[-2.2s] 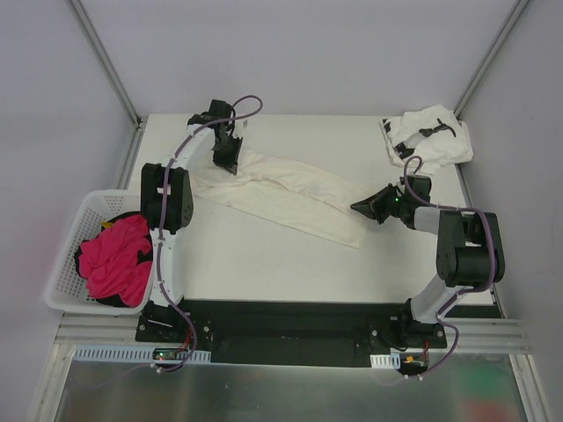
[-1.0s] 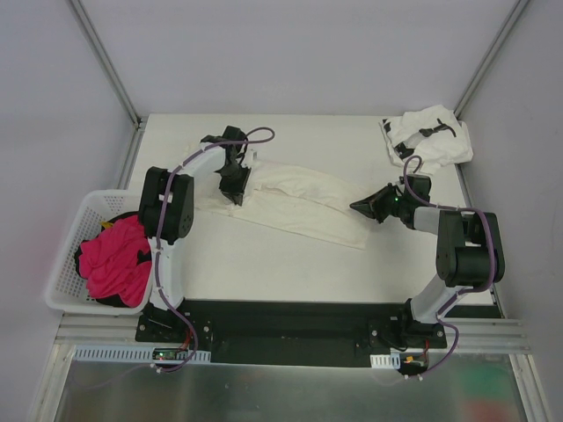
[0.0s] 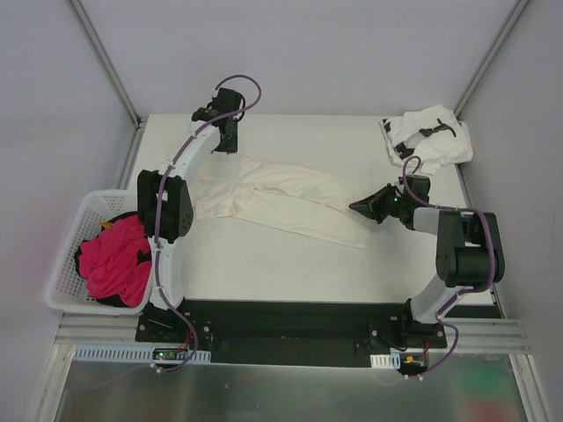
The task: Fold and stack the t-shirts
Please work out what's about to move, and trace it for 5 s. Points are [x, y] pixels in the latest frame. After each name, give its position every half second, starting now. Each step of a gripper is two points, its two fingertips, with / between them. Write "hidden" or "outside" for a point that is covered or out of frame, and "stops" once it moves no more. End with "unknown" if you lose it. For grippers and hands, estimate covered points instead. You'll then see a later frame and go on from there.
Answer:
robot's left gripper: [211, 151]/[225, 152] [184, 149]/[194, 144] [199, 154]/[206, 147] [195, 153]/[201, 146] [188, 156]/[194, 149] [189, 153]/[195, 147] [190, 154]/[196, 149] [191, 161]/[198, 156] [196, 159]/[197, 158] [199, 145]/[200, 144] [198, 135]/[198, 135]
robot's right gripper: [350, 205]/[350, 205] [350, 206]/[350, 206] [353, 206]/[353, 206] [354, 207]/[354, 207] [355, 206]/[355, 206] [356, 204]/[356, 204] [357, 200]/[357, 200] [357, 200]/[357, 200] stops

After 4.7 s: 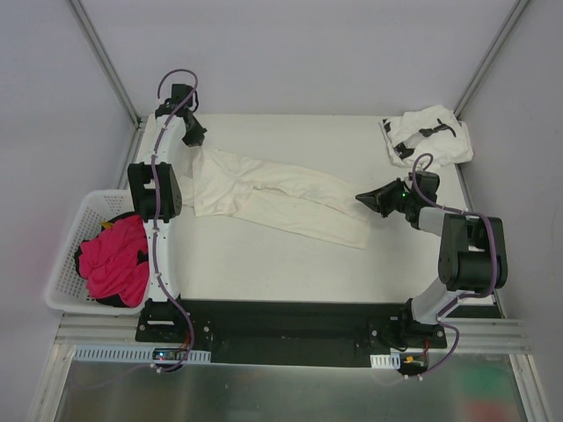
robot's left gripper: [199, 143]/[199, 143] [197, 133]/[198, 132] [194, 132]/[204, 125] [193, 139]/[213, 124] [226, 153]/[245, 140] [230, 162]/[249, 150] [227, 165]/[247, 153] [220, 161]/[241, 150] [188, 140]/[210, 131] [187, 156]/[209, 147] [191, 159]/[204, 154]
robot's right gripper: [357, 196]/[357, 196] [356, 195]/[356, 195] [356, 193]/[356, 193] [358, 192]/[358, 192] [354, 191]/[354, 191] [340, 188]/[341, 191] [353, 188]/[353, 192] [361, 192]/[362, 196] [350, 190]/[351, 194] [353, 183]/[354, 187] [365, 173]/[366, 178]

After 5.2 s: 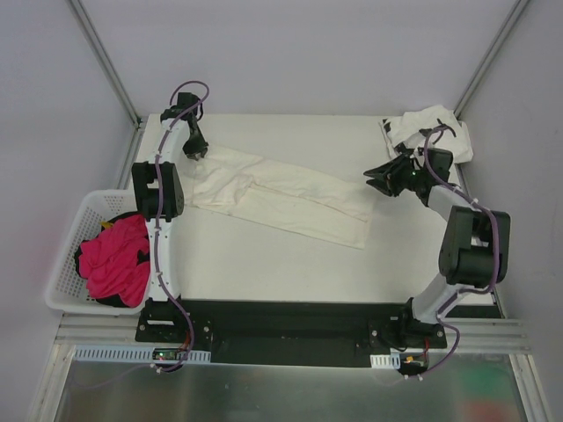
plain cream t-shirt: [268, 193] [269, 194] [269, 194] [269, 194] [269, 194] [268, 195] [265, 203] [270, 218] [274, 225] stops
robot's left gripper: [196, 158]/[201, 157] [200, 159]/[200, 158] [200, 158]/[201, 158] [200, 158]/[201, 158] [199, 158]/[200, 158] [194, 160]/[204, 157] [191, 158]/[204, 155] [189, 150]/[202, 146] [187, 145]/[200, 142] [197, 153]/[210, 149] [202, 150]/[213, 144]
robot's right gripper: [366, 173]/[368, 180] [370, 202]/[372, 212] [372, 212]/[374, 222] [373, 216]/[375, 227] [360, 214]/[364, 225] [362, 222]/[362, 222] [345, 242]/[345, 242] [349, 272]/[350, 272] [355, 266]/[362, 269] [321, 199]/[326, 202] [300, 173]/[305, 176]

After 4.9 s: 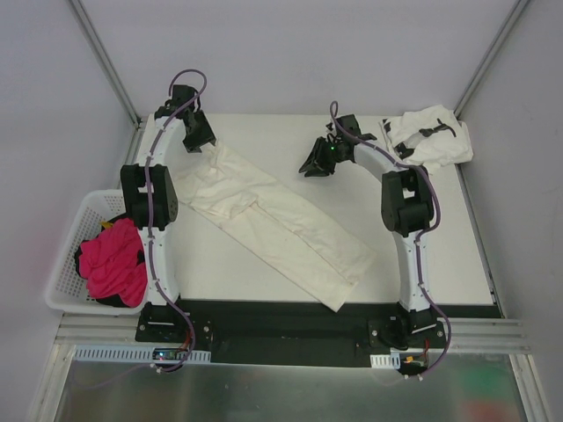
plain cream t-shirt: [274, 225] [274, 225] [274, 225] [274, 225] [292, 209] [317, 214] [325, 219] stops
robot's left gripper: [202, 150]/[214, 144] [202, 149]/[213, 144] [202, 149]/[213, 144] [201, 149]/[213, 144] [201, 149]/[213, 144] [199, 149]/[211, 144] [200, 146]/[212, 141] [211, 144]/[224, 140] [240, 137]/[251, 132] [252, 157]/[261, 150] [256, 158]/[264, 150]
robot's right gripper: [301, 172]/[306, 176] [296, 181]/[301, 185] [280, 193]/[285, 197] [283, 196]/[283, 196] [304, 184]/[304, 184] [345, 185]/[345, 185] [329, 201]/[329, 201] [333, 192]/[336, 195] [365, 177]/[369, 183] [362, 172]/[367, 177] [362, 187]/[367, 192]

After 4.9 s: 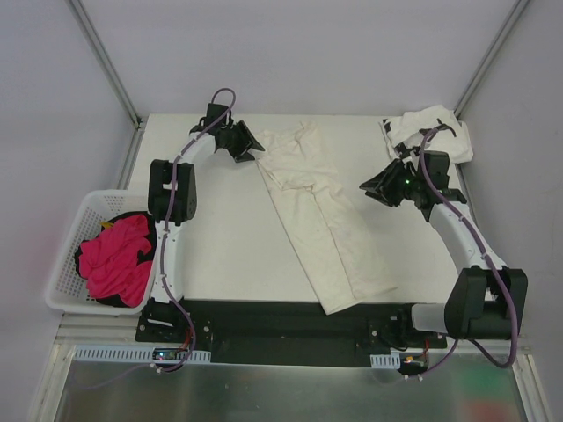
plain cream t-shirt: [321, 219] [321, 219] [321, 219] [321, 219] [286, 197] [277, 194] stops
robot's left gripper: [256, 157]/[264, 149] [257, 157]/[265, 149] [259, 152]/[260, 151] [259, 149]/[259, 148] [221, 141]/[221, 140] [204, 144]/[213, 131] [240, 153]/[254, 143] [259, 221]/[276, 216] [265, 228]/[281, 224] [268, 250]/[285, 247] [274, 257]/[291, 254]
robot's right gripper: [362, 186]/[367, 192] [348, 224]/[354, 229] [344, 229]/[350, 234] [350, 225]/[356, 230] [352, 229]/[358, 234] [351, 232]/[357, 238] [348, 222]/[354, 227] [344, 193]/[348, 199] [322, 174]/[326, 179] [302, 171]/[306, 177] [300, 174]/[304, 179]

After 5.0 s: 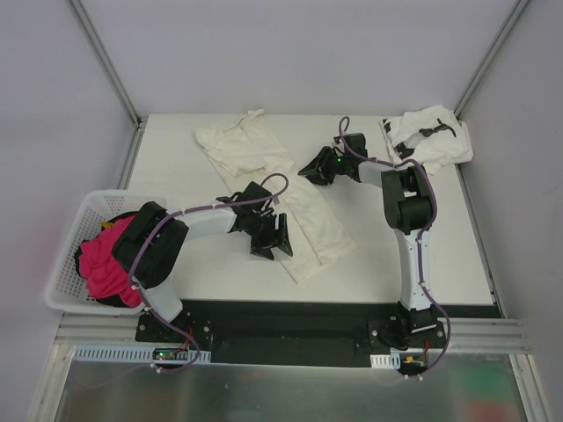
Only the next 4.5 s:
plain cream t-shirt: [276, 194] [276, 194] [276, 194] [276, 194] [279, 195] [285, 195] [290, 197] [291, 200] [288, 204] [285, 208]
robot's left gripper: [274, 257]/[292, 253] [286, 249]/[294, 247] [289, 249]/[290, 249] [289, 249]/[290, 249] [288, 250]/[289, 250] [276, 247]/[277, 247] [267, 240]/[268, 239] [266, 242]/[266, 242] [260, 247]/[261, 247] [244, 259]/[264, 255]
robot's right gripper: [300, 174]/[304, 179] [304, 173]/[307, 178] [303, 171]/[306, 176] [293, 165]/[296, 171] [290, 172]/[290, 172] [304, 171]/[304, 171] [321, 187]/[321, 187] [323, 180]/[325, 186] [338, 173]/[341, 179] [335, 150]/[338, 156]

